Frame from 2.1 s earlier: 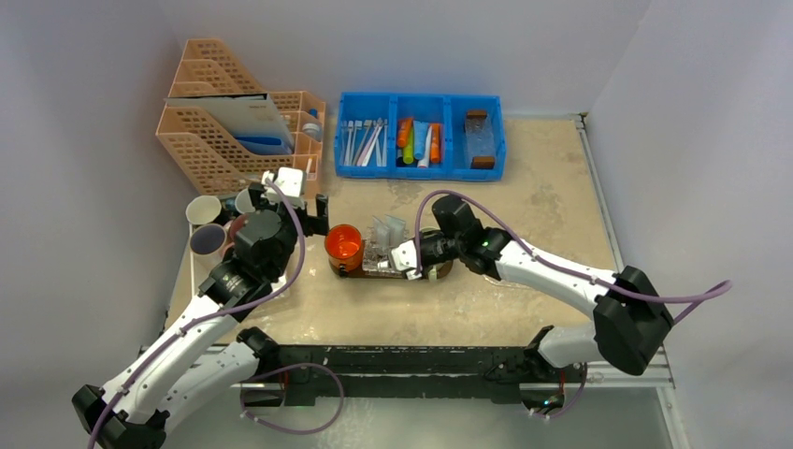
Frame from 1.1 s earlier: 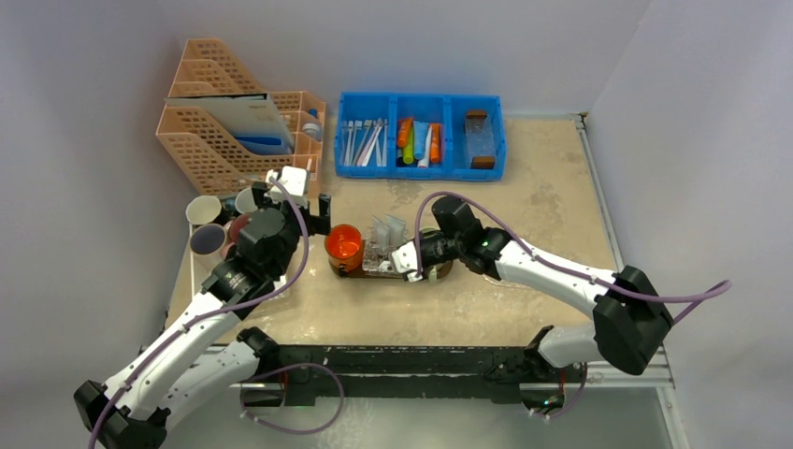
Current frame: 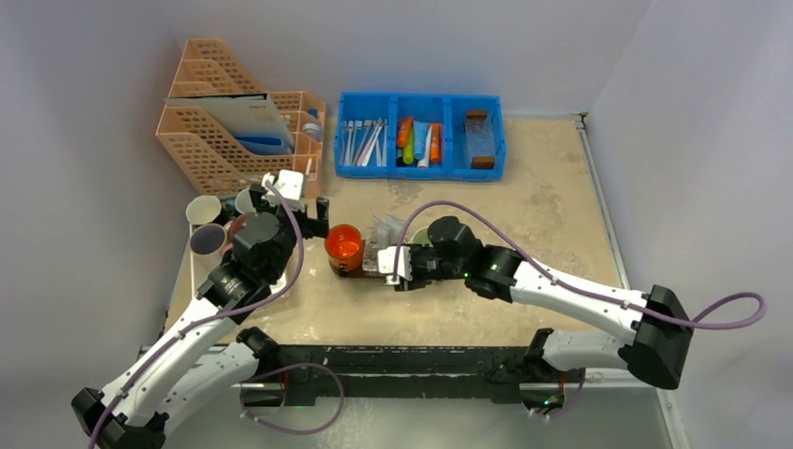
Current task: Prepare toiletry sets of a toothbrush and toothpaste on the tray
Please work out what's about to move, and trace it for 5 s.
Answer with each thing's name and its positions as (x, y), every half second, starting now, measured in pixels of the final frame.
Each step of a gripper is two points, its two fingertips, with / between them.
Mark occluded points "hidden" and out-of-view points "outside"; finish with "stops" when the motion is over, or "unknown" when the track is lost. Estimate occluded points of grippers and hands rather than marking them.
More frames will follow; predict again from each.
robot's right gripper: (390, 276)/(389, 258) (384, 273)/(384, 256) (382, 270)/(382, 261) (383, 271)/(383, 258) (383, 268)/(383, 261) (384, 268)/(383, 261) (379, 273)/(378, 266) (376, 275)/(376, 268) (376, 274)/(376, 268) (382, 256)/(384, 250) (379, 260)/(380, 253)

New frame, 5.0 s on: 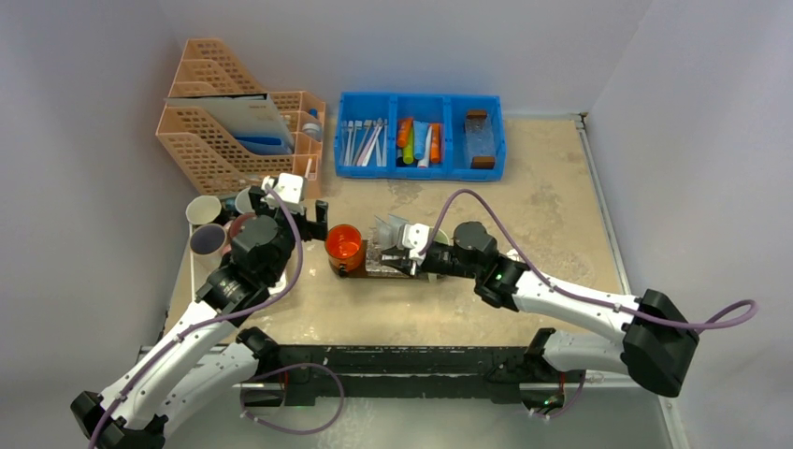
robot's left gripper: (285, 194)/(326, 203) (285, 194)/(326, 203) (289, 194)/(329, 204) (290, 193)/(331, 203) (291, 193)/(331, 203) (294, 192)/(334, 202) (305, 164)/(343, 171) (329, 140)/(361, 143) (352, 136)/(371, 138) (356, 138)/(368, 140) (358, 147)/(363, 148)
robot's right gripper: (379, 260)/(380, 253) (378, 257)/(379, 251) (381, 257)/(382, 251) (387, 266)/(390, 250) (392, 272)/(397, 247) (404, 249)/(425, 213) (427, 225)/(461, 201) (433, 224)/(469, 202) (439, 231)/(473, 208) stops

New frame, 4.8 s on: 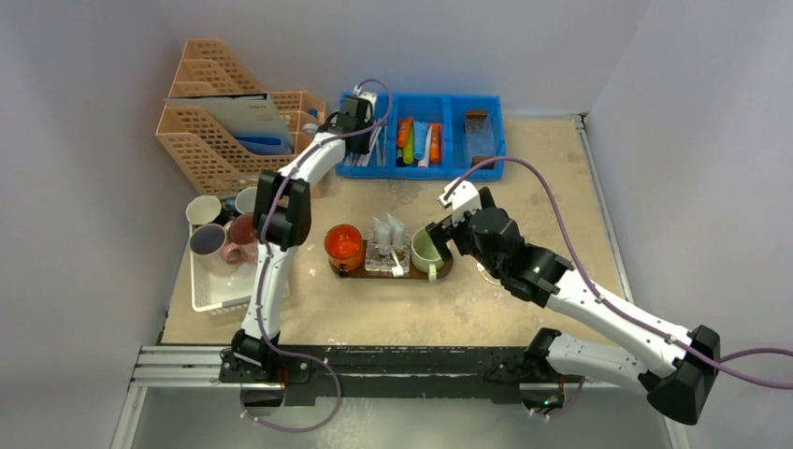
grey toothbrush: hidden hidden hidden hidden (365, 118) (362, 111) (353, 109) (346, 124) (348, 141) (354, 155) (358, 165)
robot's left gripper: (357, 146)/(363, 147) (358, 149)/(362, 150) (360, 152)/(364, 152) (363, 155)/(364, 155) (363, 146)/(365, 146) (359, 124)/(361, 124) (350, 126)/(351, 127) (337, 150)/(338, 151) (337, 171)/(339, 172) (341, 178)/(342, 180) (343, 185)/(345, 186)
robot's right gripper: (436, 231)/(470, 208) (436, 231)/(470, 208) (436, 232)/(469, 208) (435, 232)/(469, 208) (436, 230)/(470, 206) (436, 228)/(470, 205) (424, 207)/(461, 186) (404, 187)/(442, 171) (387, 167)/(424, 156) (375, 158)/(404, 151) (375, 141)/(396, 138)

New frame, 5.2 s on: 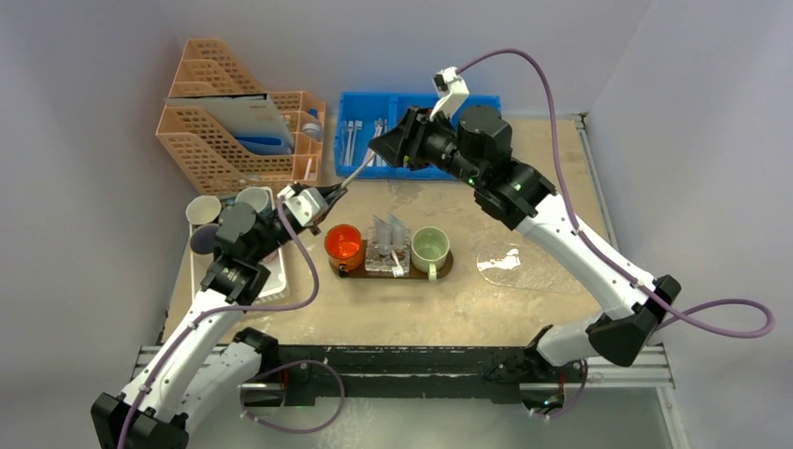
grey toothbrush: (358, 170) (358, 170) (361, 182) (370, 192) (365, 233) hidden hidden hidden hidden hidden hidden
robot's left gripper: (345, 186)/(346, 188) (345, 186)/(347, 188) (335, 182)/(348, 198) (301, 185)/(328, 200) (272, 197)/(309, 203) (266, 203)/(304, 205) stops
robot's right gripper: (372, 140)/(388, 138) (372, 143)/(374, 142) (373, 150)/(376, 149) (377, 166)/(380, 163) (361, 216)/(362, 211) (354, 242)/(354, 237) (353, 246)/(353, 241) (350, 252)/(350, 247) (355, 259)/(355, 254) stops

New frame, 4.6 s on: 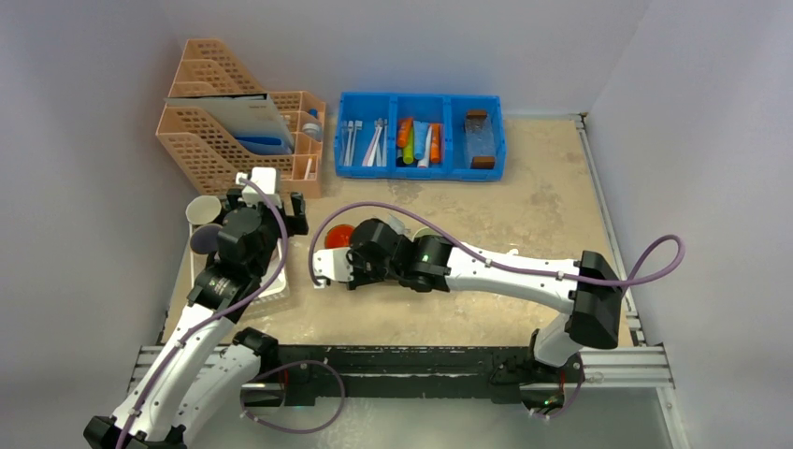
robot's left gripper: (264, 198)/(302, 201) (264, 197)/(302, 200) (264, 197)/(302, 200) (264, 197)/(302, 200) (263, 198)/(302, 201) (256, 188)/(299, 191) (253, 190)/(296, 192) (237, 205)/(281, 200) (220, 232)/(261, 215) (219, 243)/(258, 222) (199, 229)/(242, 207)
robot's right gripper: (356, 263)/(355, 259) (357, 264)/(356, 259) (356, 265)/(356, 257) (356, 270)/(356, 244) (356, 266)/(363, 223) (381, 211)/(409, 177) (414, 192)/(449, 171) (469, 182)/(508, 179) (479, 193)/(517, 192) (482, 199)/(521, 197) (518, 194)/(561, 197)

